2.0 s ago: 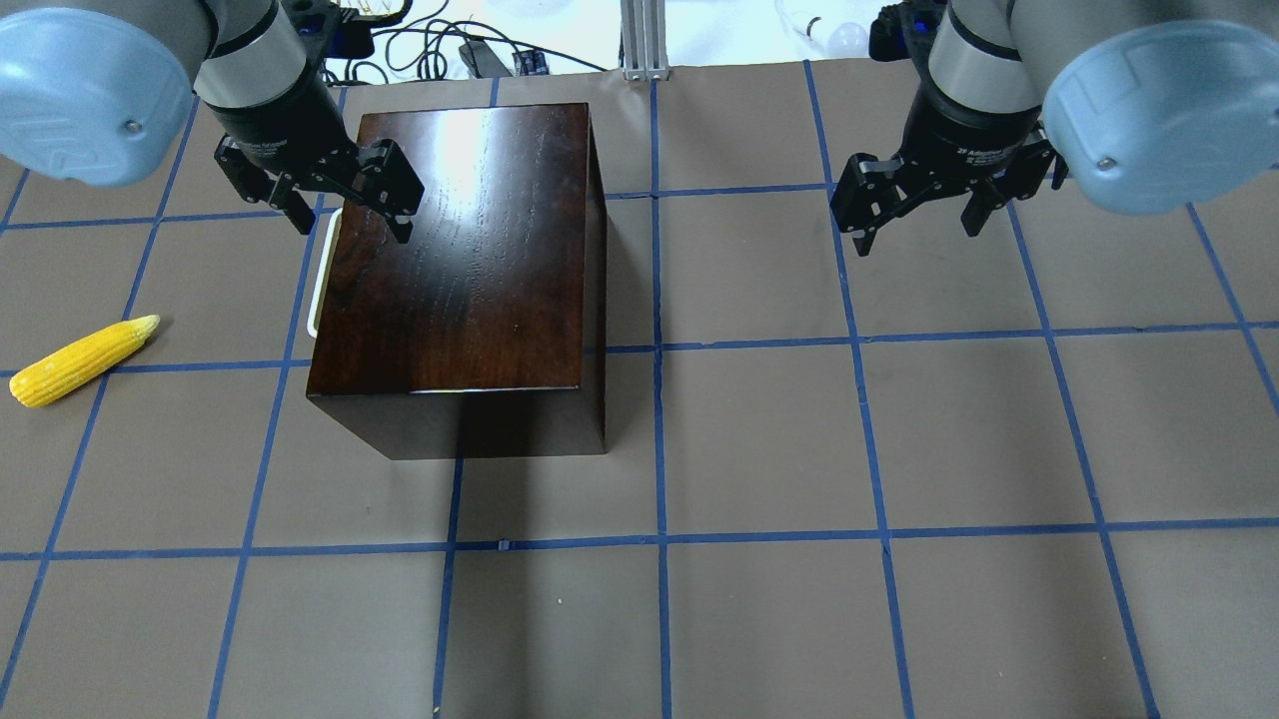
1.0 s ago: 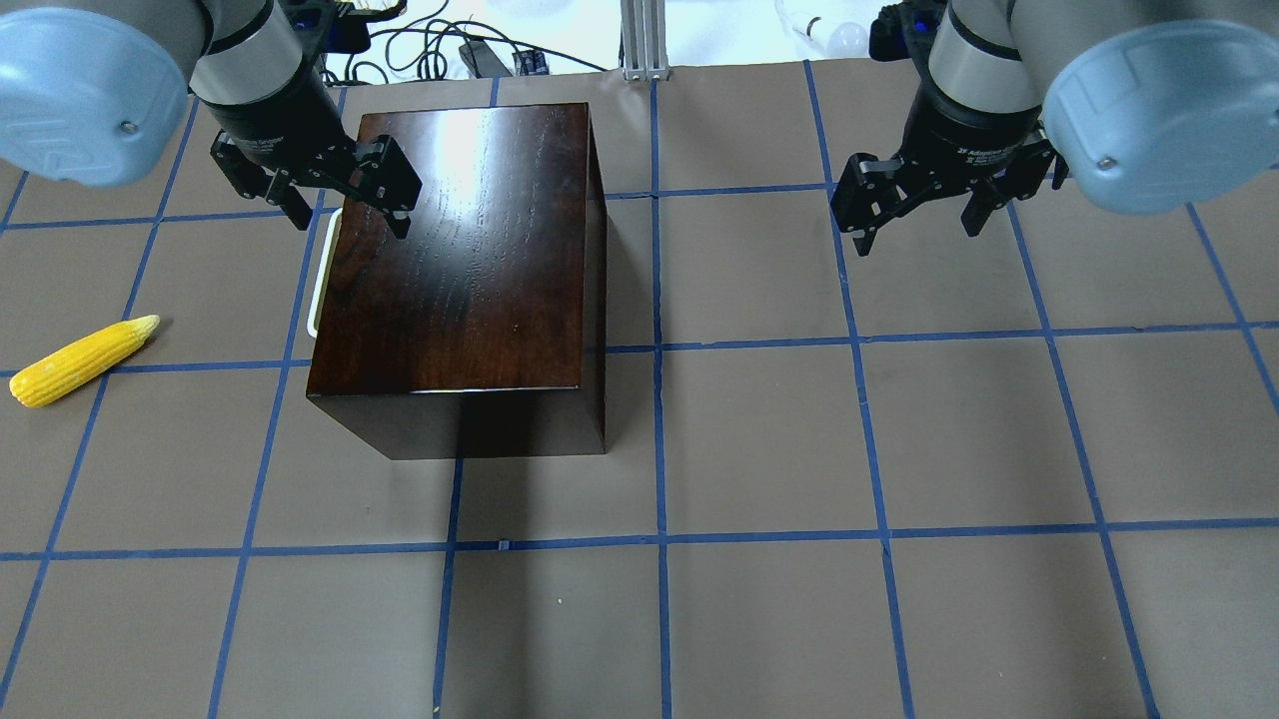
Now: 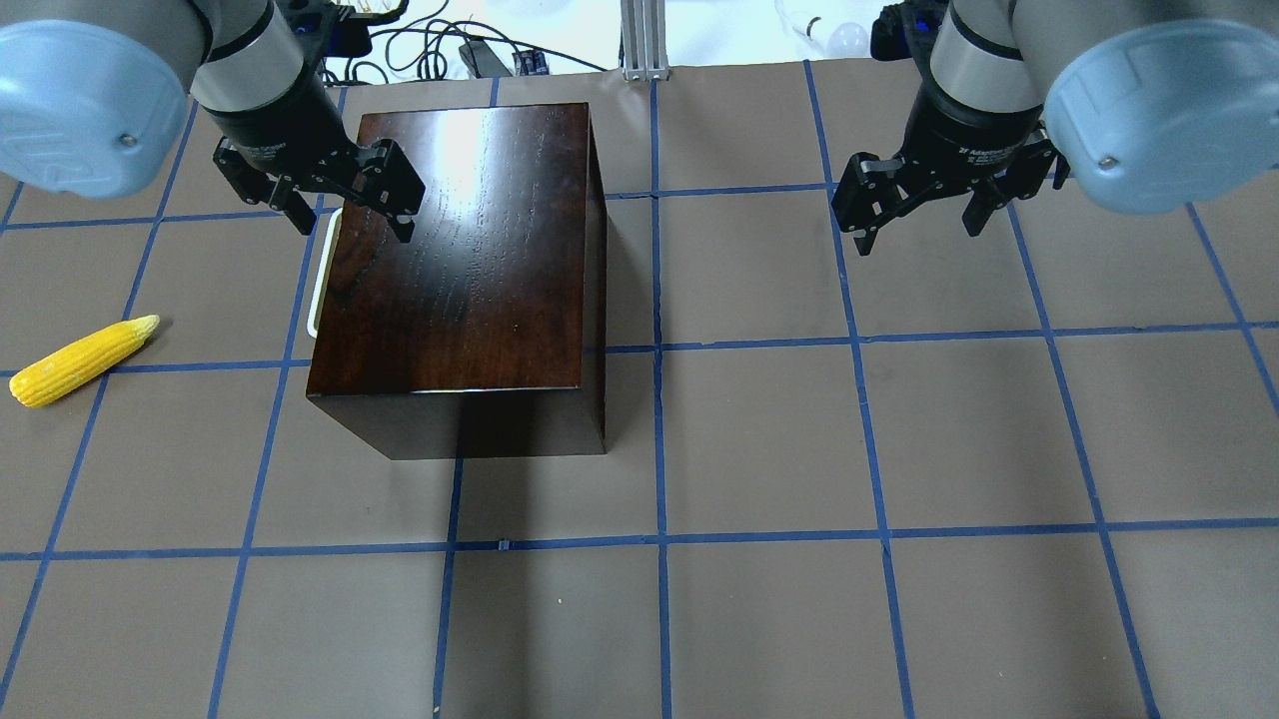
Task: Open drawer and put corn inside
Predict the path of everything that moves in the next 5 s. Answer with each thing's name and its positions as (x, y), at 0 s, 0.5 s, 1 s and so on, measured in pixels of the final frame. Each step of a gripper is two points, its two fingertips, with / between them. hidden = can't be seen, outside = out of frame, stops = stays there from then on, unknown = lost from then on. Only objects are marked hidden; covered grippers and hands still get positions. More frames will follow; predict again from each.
robot's left gripper: (317, 228)/(407, 235) (278, 224)/(367, 225) (208, 220)/(294, 214) (174, 230)/(248, 227) (202, 249)/(266, 242) (245, 258)/(301, 251) (275, 255)/(326, 246) (288, 258)/(336, 250) (295, 265)/(342, 256) stops

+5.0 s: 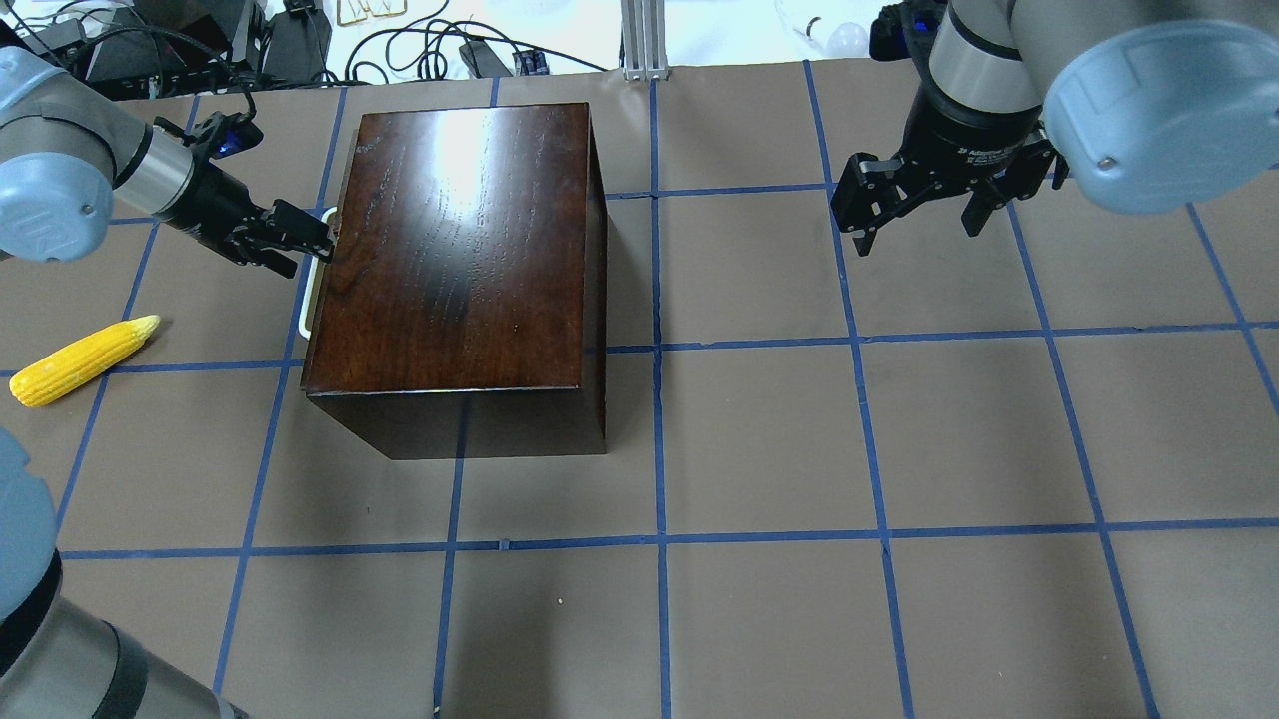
wooden drawer with white handle: (416, 272) (412, 272) (404, 272) (395, 274) (387, 274) (380, 275) (378, 276) (375, 276) (362, 277) (339, 279) (322, 280)
robot's left gripper: (299, 272)/(345, 263) (295, 267)/(341, 260) (291, 265)/(336, 260) (275, 262)/(323, 260) (271, 262)/(318, 261) (260, 266)/(307, 263) (256, 266)/(303, 263) (247, 262)/(294, 258) (235, 262)/(280, 262) (214, 263)/(258, 267) (199, 255)/(244, 260)

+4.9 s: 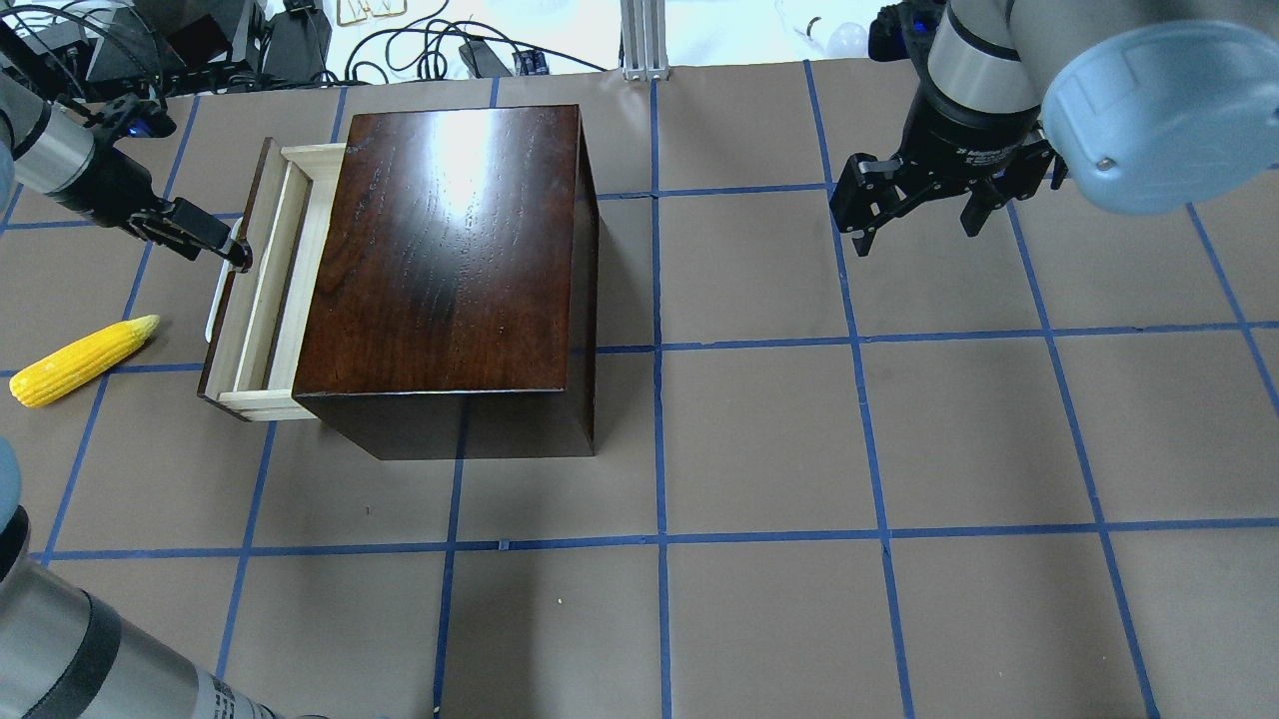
yellow corn cob: (82, 362) (82, 362) (82, 362) (82, 362) (82, 362) (82, 362) (82, 362) (82, 362) (82, 362) (77, 357) (62, 343)
wooden drawer with white handle: (326, 280) (307, 282) (294, 282) stops
robot's left gripper: (200, 255)/(246, 261) (180, 261)/(224, 268) (165, 262)/(210, 267) (135, 243)/(186, 242) (74, 234)/(123, 242) (38, 271)/(69, 296) (43, 305)/(61, 344) (62, 327)/(72, 370) (76, 332)/(83, 376) (79, 338)/(83, 376) (69, 341)/(72, 362)

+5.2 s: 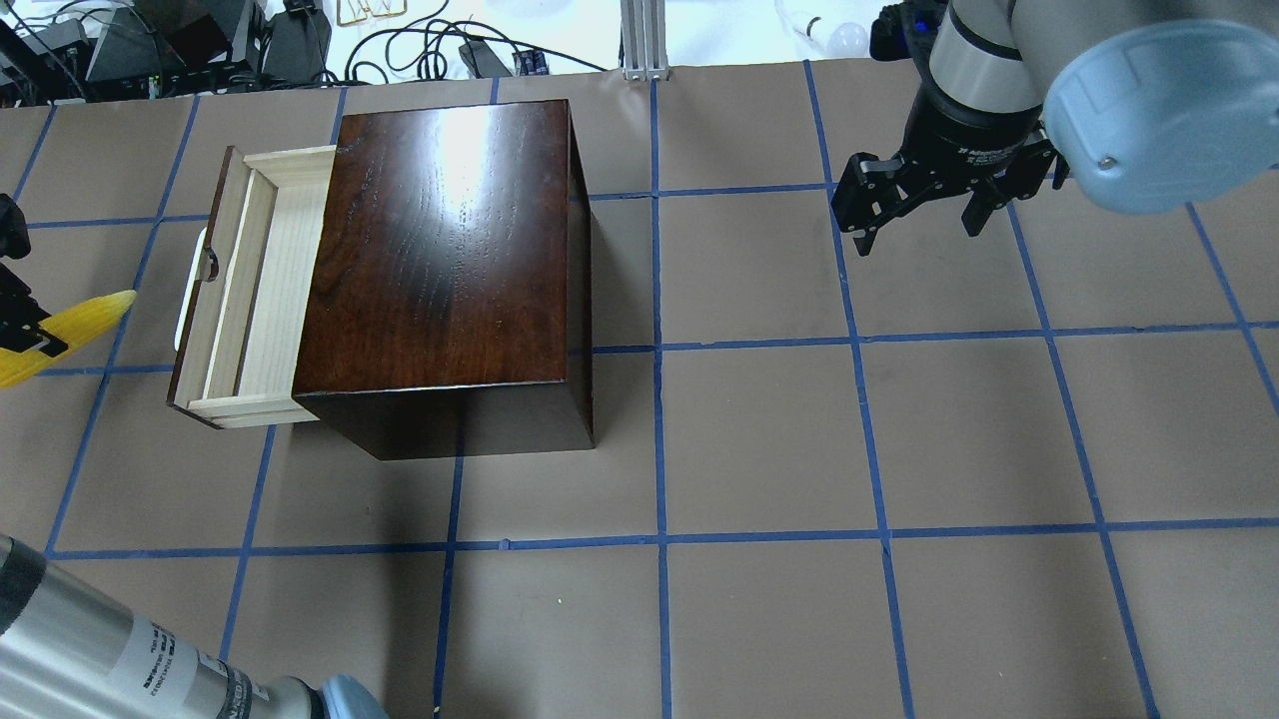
yellow corn cob: (56, 337) (39, 282) (57, 238) (135, 238) (214, 239) (259, 248) (273, 263) (285, 271) stops
robot's left gripper: (56, 330)/(61, 350) (29, 279)/(44, 292) (52, 236)/(70, 242) (150, 209)/(173, 211) (239, 231)/(261, 231) (258, 248)/(279, 248) (271, 258)/(296, 257) (241, 239)/(313, 235) (212, 198)/(292, 191) (235, 157)/(324, 149) (305, 182)/(397, 175)

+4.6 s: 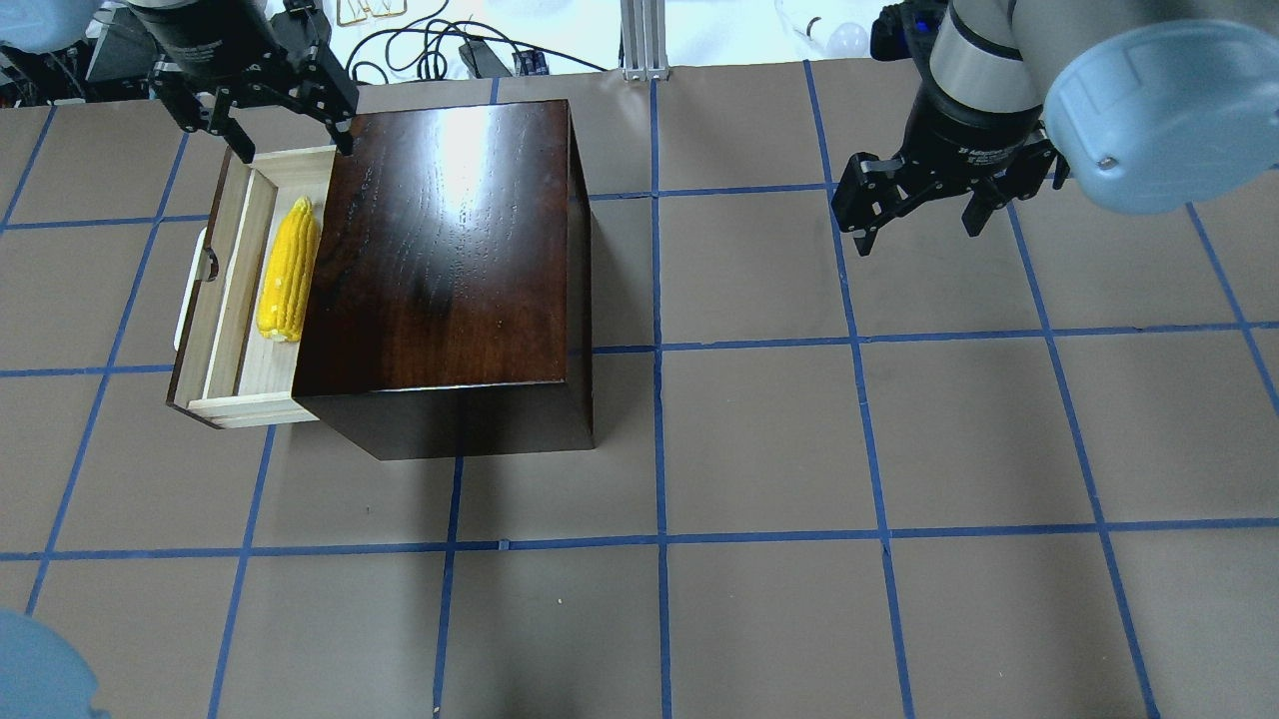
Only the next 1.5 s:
robot's left gripper: (257, 158)/(347, 150) (321, 191)/(414, 186) (336, 214)/(431, 213) (317, 218)/(412, 213)

